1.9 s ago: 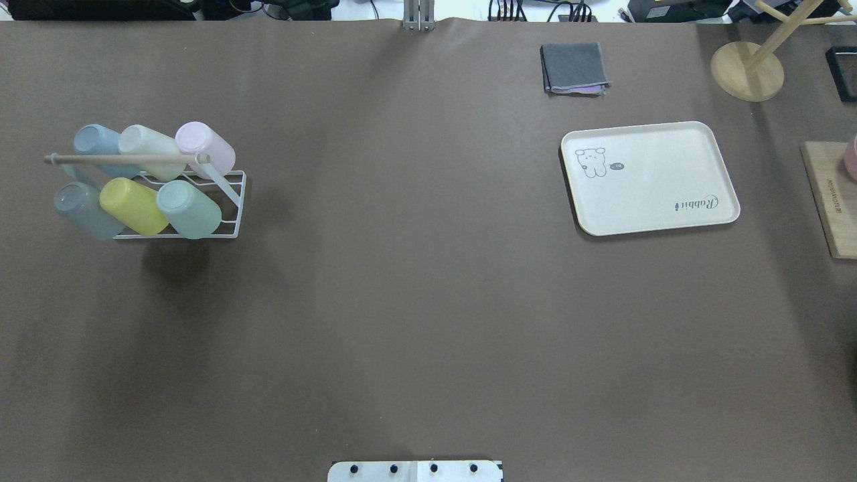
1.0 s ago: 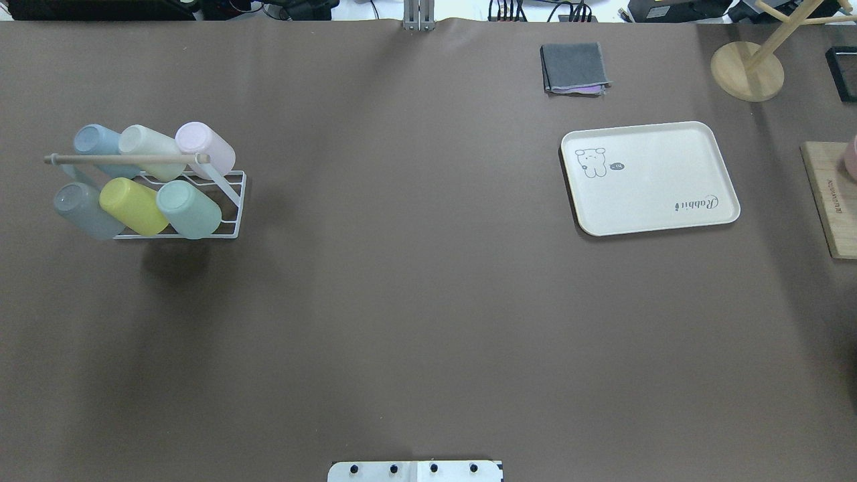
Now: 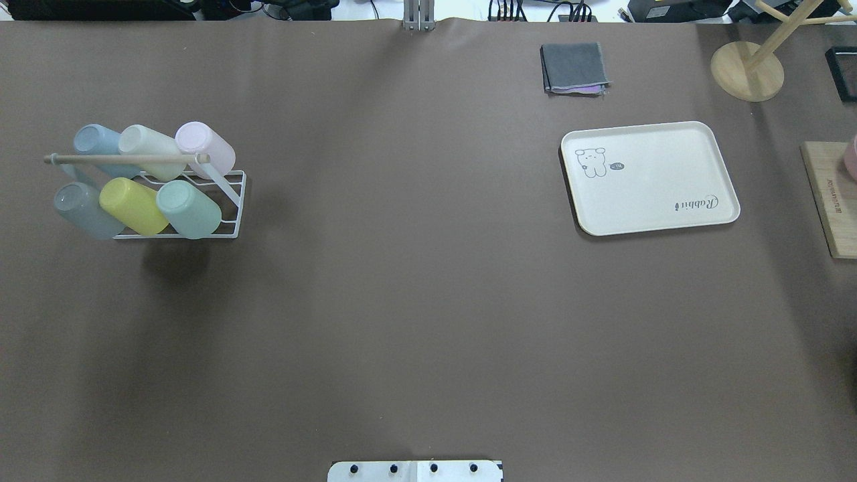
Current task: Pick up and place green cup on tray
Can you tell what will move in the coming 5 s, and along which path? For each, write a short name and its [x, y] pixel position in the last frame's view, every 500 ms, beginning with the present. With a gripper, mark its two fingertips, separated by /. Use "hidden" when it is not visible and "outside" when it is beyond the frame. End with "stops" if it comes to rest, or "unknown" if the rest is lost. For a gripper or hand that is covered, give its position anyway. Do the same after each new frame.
robot's left gripper: outside outside outside outside outside outside outside outside outside/[15, 142] [39, 122]/[93, 160] [84, 127]/[119, 180]
robot's right gripper: outside outside outside outside outside outside outside [817, 172]/outside [756, 162]/[800, 162] [725, 172]/[766, 169] [708, 172]/[748, 168]

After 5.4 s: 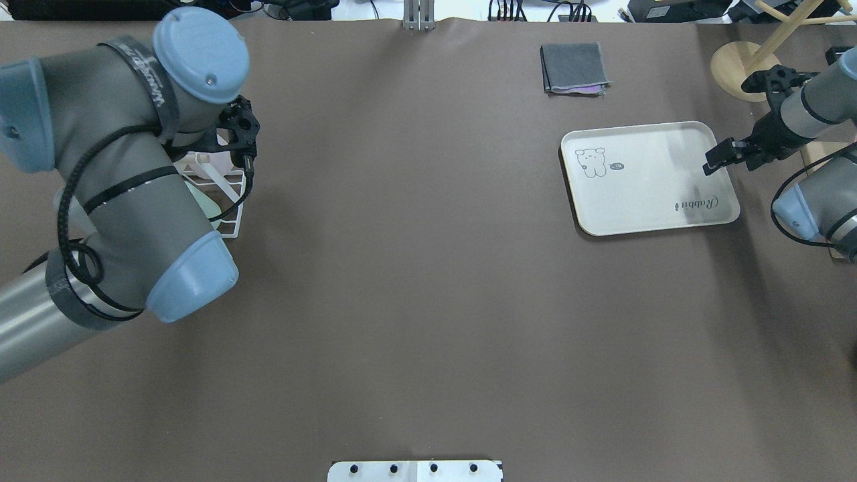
white rectangular tray: [649, 178] [649, 178] [649, 178] [649, 178] [649, 178] [649, 178] [650, 178] [650, 177] [642, 173] [627, 143] [600, 120]
robot's left gripper: [140, 137]/[144, 197] [175, 155]/[161, 211] [196, 172]/[170, 222] [209, 176]/[178, 222] [214, 173]/[181, 218] [215, 179]/[183, 225] [220, 177]/[186, 220] [226, 185]/[193, 227] [222, 183]/[190, 226] [217, 184]/[185, 227] [204, 182]/[172, 228]
robot's right gripper: [706, 172]/[746, 168] [709, 176]/[746, 172] [713, 178]/[740, 175] [716, 178]/[735, 176] [720, 178]/[730, 177] [720, 179]/[731, 178] [723, 179]/[731, 179] [724, 178]/[726, 177] [714, 165]/[716, 165] [705, 135]/[707, 135] [688, 116]/[690, 116]

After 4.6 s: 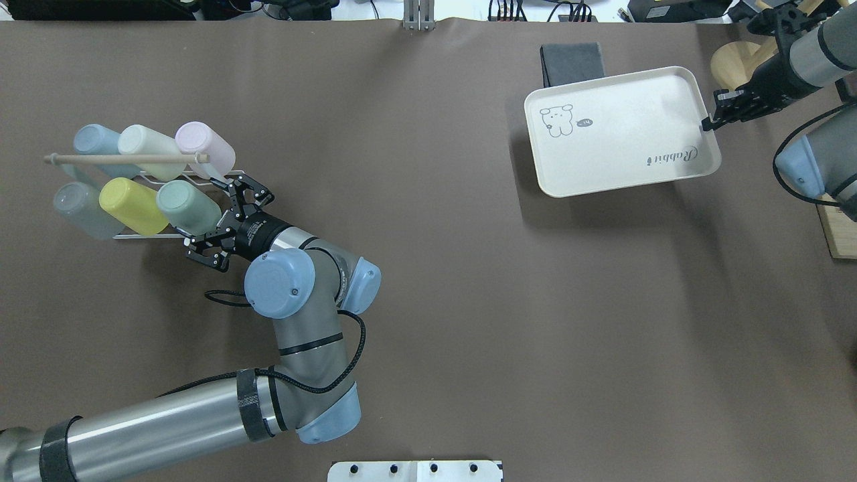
green cup: [189, 209] [189, 209] [189, 209] [189, 209] [186, 205] [186, 205] [185, 204] [183, 203] [180, 202] [171, 201] [159, 203]
white rectangular tray: [621, 131] [593, 116] [540, 132] [490, 149] [442, 172] [426, 177] [414, 187] [411, 202] [414, 210] [421, 210] [423, 213]
robot's left gripper: [212, 184]/[180, 228] [204, 181]/[173, 226] [206, 180]/[173, 223] [207, 178]/[172, 220] [201, 177]/[167, 218] [196, 178]/[163, 219] [190, 178]/[159, 216] [184, 180]/[158, 211] [179, 180]/[154, 211] [172, 179]/[147, 213] [156, 178]/[131, 216]
robot's right gripper: [704, 129]/[706, 129] [679, 117]/[681, 117] [626, 137]/[628, 138] [563, 168]/[565, 169] [524, 189]/[526, 190] [505, 198]/[507, 198] [493, 206]/[495, 207] [493, 215]/[495, 216] [499, 215]/[501, 215] [504, 214]/[506, 214] [504, 215]/[508, 216]

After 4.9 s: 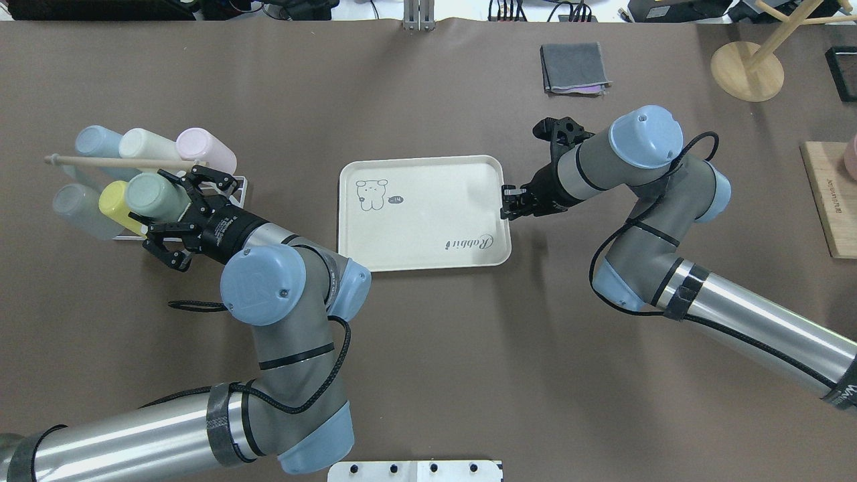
green cup: [158, 201] [172, 210] [233, 220] [312, 219] [382, 196] [423, 171] [416, 163] [410, 158] [410, 162] [412, 164] [415, 172]
robot's left gripper: [159, 177]/[134, 214] [161, 188]/[144, 231] [205, 215]/[213, 256] [282, 225]/[308, 253] [371, 211]/[403, 227] [407, 175]/[441, 185] [402, 166]/[437, 171] [395, 168]/[429, 168] [395, 172]/[428, 172] [398, 174]/[431, 173] [401, 182]/[434, 182]
robot's right gripper: [504, 215]/[507, 216] [500, 197]/[533, 203] [534, 153]/[575, 166] [610, 132]/[651, 144] [694, 125]/[739, 127] [781, 139]/[833, 127] outside outside outside outside outside

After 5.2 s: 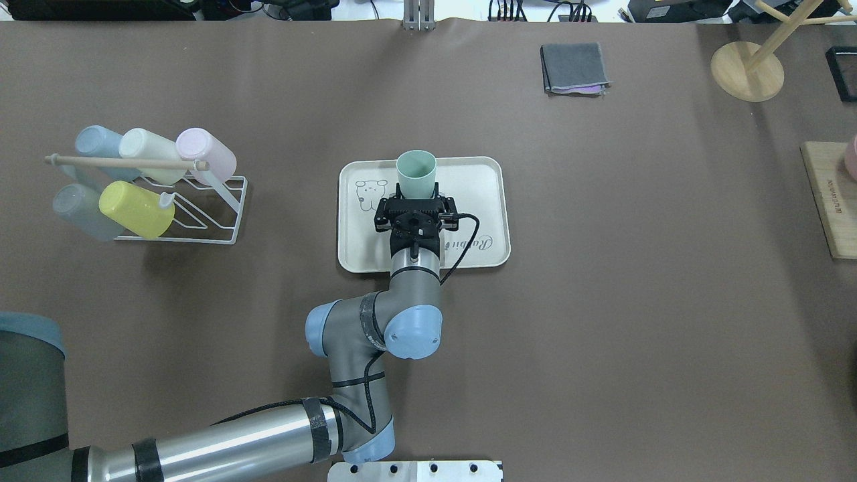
green cup: [416, 177] [416, 179] [414, 186] [414, 197] stops
robot's left gripper: [402, 185]/[435, 185] [401, 188]/[435, 188] [393, 194]/[437, 193] [392, 200]/[439, 200] [391, 204]/[439, 206] [389, 212]/[440, 215] [382, 187]/[436, 202] [317, 108]/[368, 132] [144, 61]/[196, 86] outside outside

